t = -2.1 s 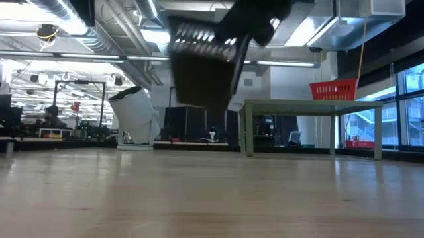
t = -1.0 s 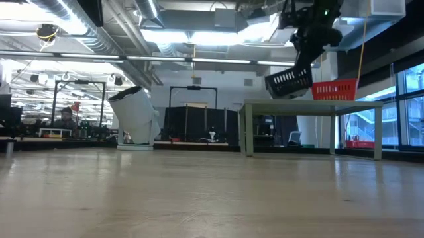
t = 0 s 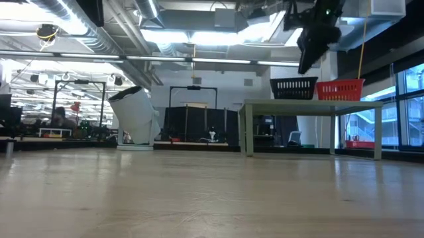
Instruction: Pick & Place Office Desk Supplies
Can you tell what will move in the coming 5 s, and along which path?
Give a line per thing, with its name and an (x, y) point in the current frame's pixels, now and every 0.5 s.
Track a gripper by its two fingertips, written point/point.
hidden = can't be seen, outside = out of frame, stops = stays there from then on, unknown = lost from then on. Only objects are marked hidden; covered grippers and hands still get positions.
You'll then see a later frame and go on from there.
green plastic basket with supplies: hidden hidden hidden hidden hidden (8, 134) (113, 110) (167, 125) (182, 131) (188, 142) (188, 142)
robot's left gripper: (101, 26)/(96, 22) outside outside outside outside outside (91, 108)/(91, 108) (169, 132)/(169, 132) (183, 121)/(182, 122) (148, 76)/(143, 76) (102, 21)/(100, 18)
robot's right gripper: (301, 76)/(300, 75) (284, 35)/(283, 39) (283, 17)/(280, 23) (284, 14)/(282, 21) (284, 14)/(282, 21) (285, 13)/(282, 21) (291, 3)/(287, 13) (293, 1)/(289, 11) (292, 1)/(288, 11) (265, 17)/(263, 26) (207, 56)/(206, 59)

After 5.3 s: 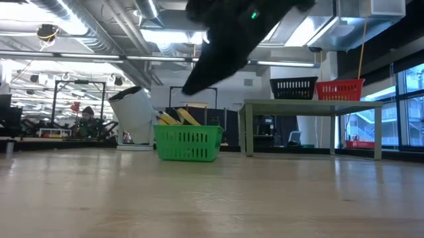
black plastic basket: (293, 88) (293, 88) (293, 88) (293, 88) (293, 88) (293, 88) (293, 88) (294, 88) (298, 88) (304, 89) (306, 89)
red plastic basket: (340, 90) (340, 90) (340, 90) (340, 90) (340, 90) (340, 90) (340, 90) (340, 90) (343, 90) (347, 91) (348, 91)
green plastic basket with supplies: (188, 142) (189, 142) (189, 142) (190, 142) (191, 141) (195, 116) (214, 71) (240, 72) (253, 84) (258, 85) (260, 86)
robot's right gripper: (185, 91)/(188, 92) (183, 128)/(187, 125) (176, 116)/(181, 113) (189, 129)/(193, 126) (197, 144)/(199, 142) (201, 130)/(201, 130) (221, 45)/(221, 45) (245, 68)/(245, 68) (263, 80)/(263, 80) stops

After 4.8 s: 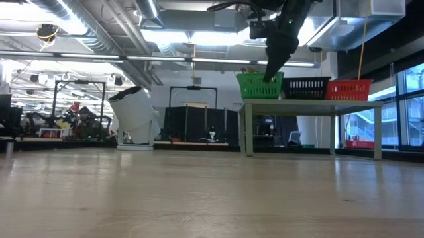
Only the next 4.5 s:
robot's left gripper: outside outside outside outside outside outside outside outside (69, 7)/outside (96, 41)/(91, 36)
robot's right gripper: (265, 81)/(265, 81) (268, 66)/(269, 67) (292, 24)/(297, 31) outside/(315, 3) outside/(341, 2) outside outside/(362, 1) (385, 5)/(363, 24) (384, 19)/(362, 37) (367, 38)/(351, 52)

